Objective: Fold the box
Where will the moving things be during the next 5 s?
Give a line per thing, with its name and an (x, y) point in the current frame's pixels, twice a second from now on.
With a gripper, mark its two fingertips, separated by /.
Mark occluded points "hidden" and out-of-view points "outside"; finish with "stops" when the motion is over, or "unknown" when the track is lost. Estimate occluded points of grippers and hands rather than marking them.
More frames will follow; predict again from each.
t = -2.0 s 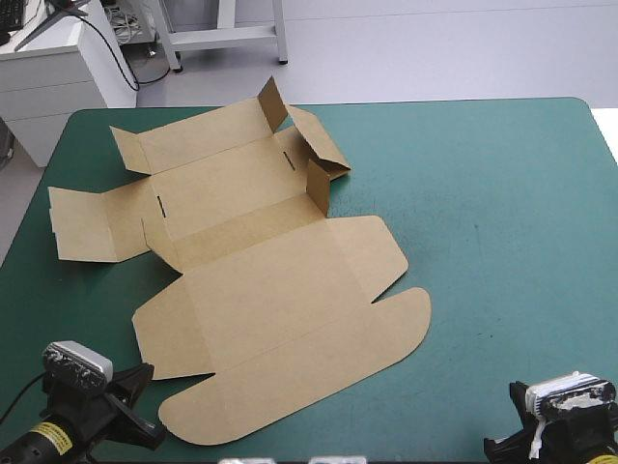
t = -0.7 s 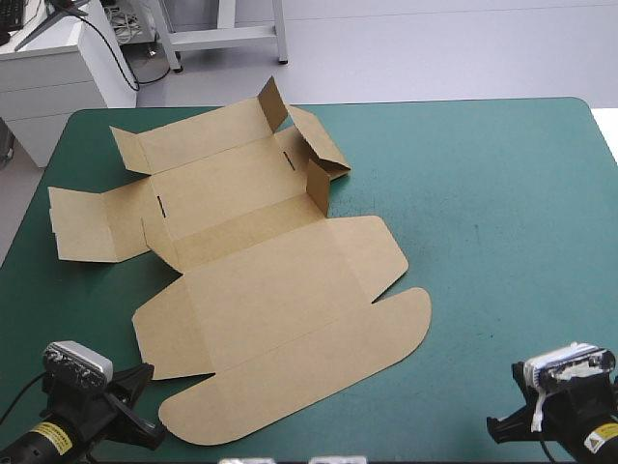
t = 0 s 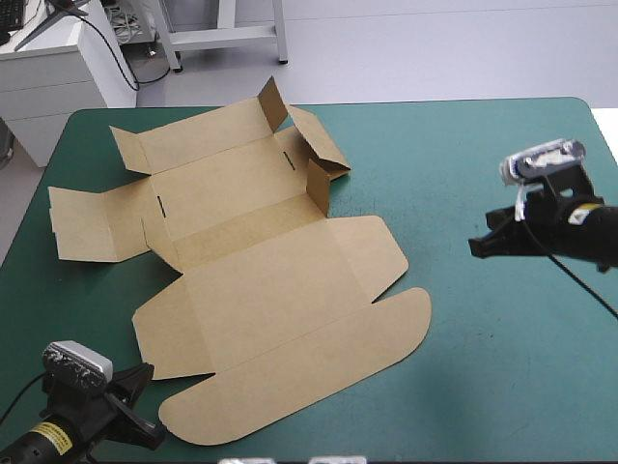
right gripper: (489, 217)/(543, 200) (405, 137)/(450, 121) (348, 157)/(384, 139) (317, 168)/(350, 150) (305, 177)/(338, 157) (277, 183)/(319, 182) (314, 203)/(341, 195) (320, 195)/(336, 190) (322, 193)/(333, 190) (322, 195)/(330, 192) (322, 197)/(328, 194)

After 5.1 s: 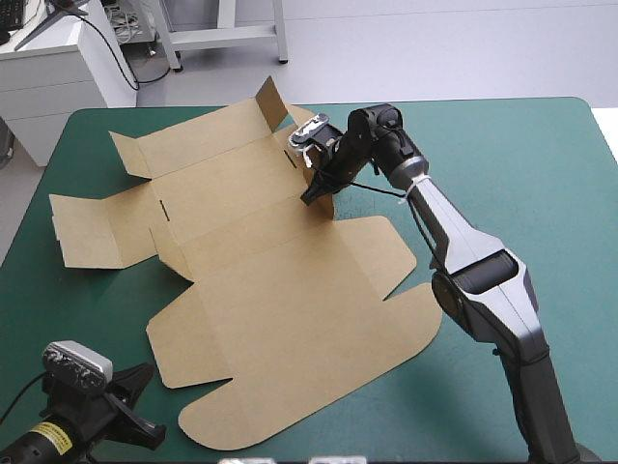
brown cardboard box: (256, 270) (274, 255) (331, 249) (345, 298) (304, 333) (300, 326) (303, 328) stops
left gripper: (89, 352)/(150, 367) (89, 352)/(150, 367) (89, 352)/(150, 367) (89, 352)/(150, 367) (91, 353)/(153, 368) (93, 354)/(155, 369) (94, 354)/(155, 369) (94, 354)/(155, 369) (99, 338)/(160, 353) (106, 314)/(166, 328) (98, 286)/(156, 298)
right gripper: (322, 197)/(327, 194) (325, 152)/(329, 149) (376, 150)/(381, 147) (399, 210)/(404, 206) (302, 231)/(302, 224) (296, 223)/(296, 215) (319, 212)/(323, 187) (416, 180)/(441, 152) (480, 204)/(520, 183) (514, 260)/(561, 247) (540, 304)/(593, 298)

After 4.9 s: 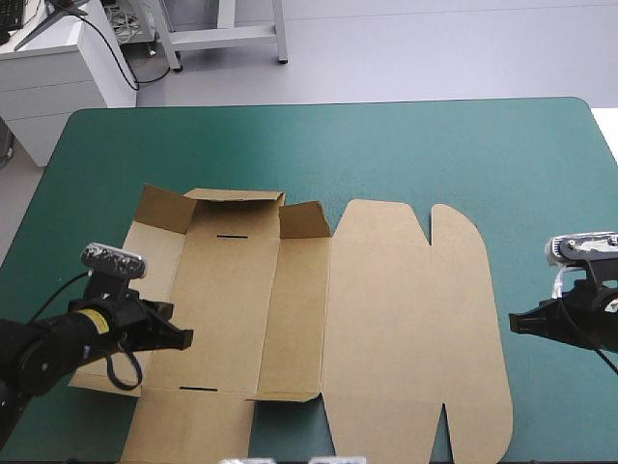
brown cardboard box: (304, 330) (304, 330) (304, 330) (304, 330) (304, 330) (305, 330) (305, 330) (305, 330) (309, 332) (331, 325) (359, 315)
left gripper: (112, 295)/(171, 308) (46, 254)/(100, 261) (15, 259)/(65, 264) (43, 291)/(91, 276) (83, 317)/(116, 309) (105, 327)/(137, 320) (124, 333)/(157, 326) (127, 339)/(143, 338) (139, 327)/(146, 331) (191, 281)/(196, 286) (257, 224)/(260, 229)
right gripper: (541, 304)/(594, 298) (535, 303)/(588, 297) (524, 300)/(579, 294) (524, 300)/(579, 294) (524, 300)/(579, 294) (523, 299)/(578, 293) (522, 299)/(577, 293) stops

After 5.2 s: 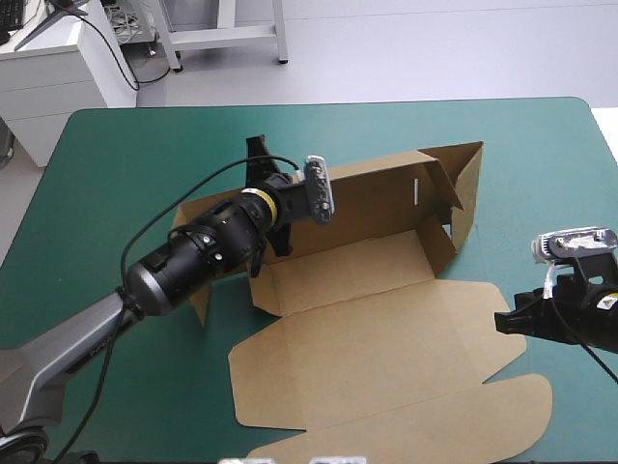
brown cardboard box: (371, 310) (400, 312) (415, 316) (415, 316) (414, 316) (414, 314) (414, 314) (414, 314) (411, 314) (402, 313) (399, 313)
left gripper: (287, 198)/(289, 204) (354, 195)/(354, 200) (375, 199)/(375, 205) (376, 200)/(376, 206) (375, 200)/(375, 205) (373, 198)/(373, 204) (372, 199)/(372, 204) (370, 199)/(370, 205) (368, 198)/(368, 204) (363, 196)/(364, 202) (361, 195)/(362, 201)
right gripper: (517, 298)/(573, 292) (517, 298)/(573, 292) (510, 300)/(559, 300) (490, 294)/(511, 316) (521, 224)/(532, 236) (534, 170)/(541, 177) (530, 174)/(537, 180) (542, 188)/(549, 194) (551, 201)/(558, 207) (538, 214)/(547, 222) (537, 221)/(547, 229)

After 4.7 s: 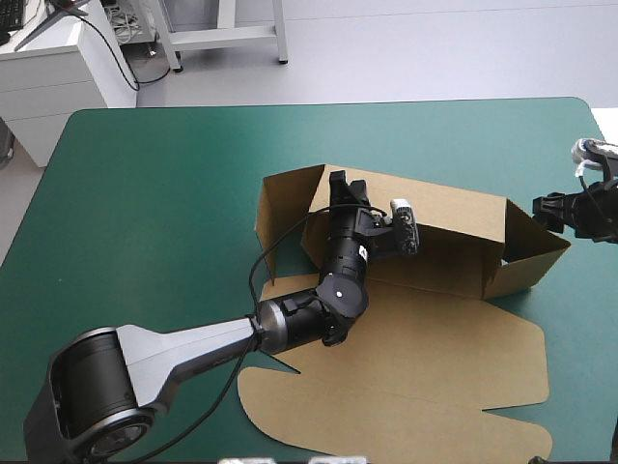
brown cardboard box: (399, 313) (399, 313) (400, 313) (398, 312) (392, 314) (384, 314) stops
right gripper: (537, 220)/(547, 228) (537, 221)/(547, 229) (546, 207)/(557, 216) (540, 209)/(549, 217) (527, 259)/(534, 268) (500, 275)/(517, 290) (486, 274)/(507, 292) (480, 262)/(500, 282) (474, 255)/(494, 276) (468, 261)/(490, 281) (473, 263)/(483, 280)

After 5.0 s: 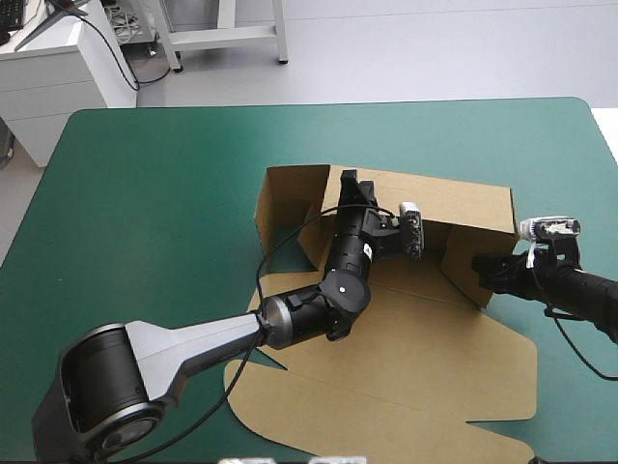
brown cardboard box: (385, 313) (388, 313) (391, 312) (393, 312) (395, 311) (393, 308) (390, 305) (383, 306) (375, 303) stops
left gripper: (368, 195)/(368, 201) (370, 194)/(370, 200) (372, 194)/(372, 199) (370, 187)/(369, 217) (369, 177)/(369, 232) (379, 163)/(384, 227) (253, 133)/(289, 176) (91, 127)/(155, 138) (71, 154)/(126, 162) (53, 172)/(98, 178) (52, 182)/(94, 188)
right gripper: (473, 263)/(483, 280) (482, 256)/(503, 262) (492, 249)/(523, 244) (486, 238)/(520, 232) (478, 228)/(508, 222) (468, 219)/(485, 216) (461, 212)/(470, 210) (445, 211)/(453, 209) (426, 196)/(437, 194) (431, 169)/(447, 167) (422, 177)/(434, 175)

